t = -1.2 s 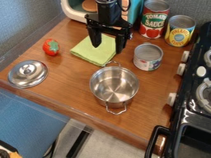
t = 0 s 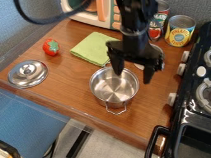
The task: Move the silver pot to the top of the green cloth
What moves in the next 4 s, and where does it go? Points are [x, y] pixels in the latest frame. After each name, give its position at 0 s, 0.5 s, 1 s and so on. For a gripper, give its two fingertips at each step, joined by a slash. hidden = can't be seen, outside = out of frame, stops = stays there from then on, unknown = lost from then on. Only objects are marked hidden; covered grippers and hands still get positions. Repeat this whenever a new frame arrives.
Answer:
silver pot: [114, 87] [115, 87] [116, 87] [112, 75] [104, 52] [93, 38] [88, 36] [91, 37] [94, 39]
black robot gripper: [118, 75]/[146, 83] [120, 91]/[143, 97] [126, 98]/[140, 103] [126, 79]/[132, 81] [116, 49]/[119, 50] [105, 34]/[107, 35] [100, 34]/[103, 35] [103, 39]/[109, 42] [105, 40]/[117, 44]

